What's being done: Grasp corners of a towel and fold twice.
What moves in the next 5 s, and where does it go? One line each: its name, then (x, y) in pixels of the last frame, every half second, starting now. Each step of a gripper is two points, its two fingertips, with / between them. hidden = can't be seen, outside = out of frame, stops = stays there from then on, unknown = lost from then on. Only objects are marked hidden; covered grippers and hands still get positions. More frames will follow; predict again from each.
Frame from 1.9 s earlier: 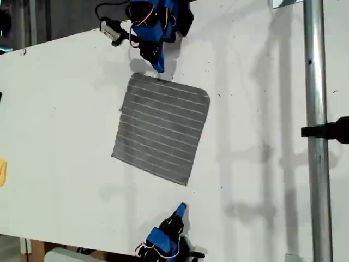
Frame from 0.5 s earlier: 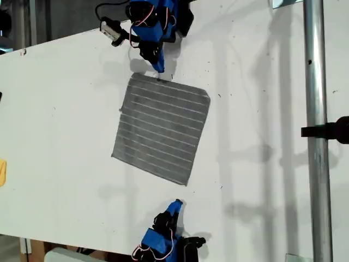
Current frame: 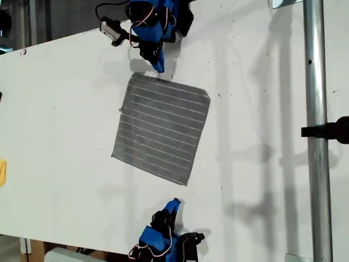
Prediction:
robot's left gripper: (178, 200)/(178, 200) (178, 202)/(178, 202) (179, 197)/(179, 197) (178, 184)/(178, 184) (173, 184)/(173, 184) (172, 186)/(172, 185) (172, 188)/(172, 186) (172, 189)/(172, 186) (171, 187)/(171, 184) (169, 182)/(173, 174) (175, 182)/(181, 173)
robot's right gripper: (159, 70)/(159, 70) (158, 70)/(159, 69) (153, 72)/(153, 72) (142, 76)/(142, 76) (178, 91)/(178, 91) (190, 96)/(183, 81) (192, 94)/(185, 80) (192, 96)/(190, 92) (193, 99)/(193, 99) stops

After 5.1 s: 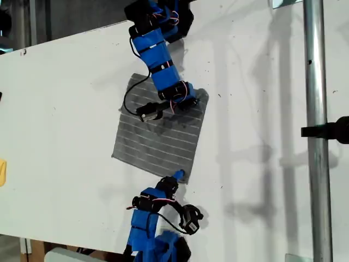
gray striped towel: (160, 128) (160, 128) (161, 129) (162, 128) (163, 126) (161, 124) (149, 120) (152, 123) (153, 123) (151, 124) (149, 125)
robot's left gripper: (176, 182)/(182, 172) (181, 178)/(187, 167) (182, 175)/(182, 175) (187, 177)/(187, 177) (182, 180)/(182, 180) (150, 163)/(150, 163) (128, 159)/(128, 158) (137, 161)/(138, 159) (145, 164)/(149, 156) (136, 184)/(140, 176) (178, 215)/(178, 215)
robot's right gripper: (193, 100)/(193, 100) (193, 101)/(193, 100) (194, 102)/(194, 102) (204, 104)/(204, 104) (200, 100)/(200, 100) (163, 83)/(163, 83) (140, 77)/(140, 77) (162, 78)/(162, 77) (162, 79)/(161, 78) (163, 74)/(164, 64) (178, 61)/(181, 46)

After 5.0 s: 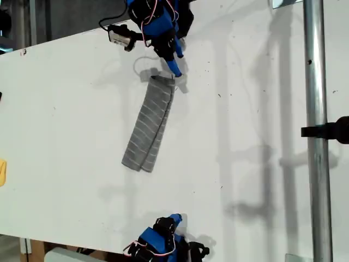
gray striped towel: (149, 125) (149, 125) (149, 125) (149, 125) (149, 125) (148, 130) (148, 129) (163, 100) (156, 114) stops
robot's left gripper: (178, 215)/(178, 215) (189, 213)/(189, 213) (192, 214)/(192, 214) (192, 213)/(192, 213) (192, 213)/(192, 213) (192, 213)/(192, 213) (193, 214)/(193, 214) (192, 214)/(192, 214) (192, 212)/(192, 212) (189, 209)/(189, 209) (180, 204)/(180, 204)
robot's right gripper: (178, 61)/(181, 46) (169, 71)/(173, 51) (165, 71)/(170, 52) (163, 69)/(165, 62) (163, 71)/(168, 51) (163, 80)/(166, 62) (159, 92)/(159, 91) (164, 63)/(164, 62) (144, 114)/(145, 109) (124, 105)/(126, 100) (158, 73)/(158, 72)

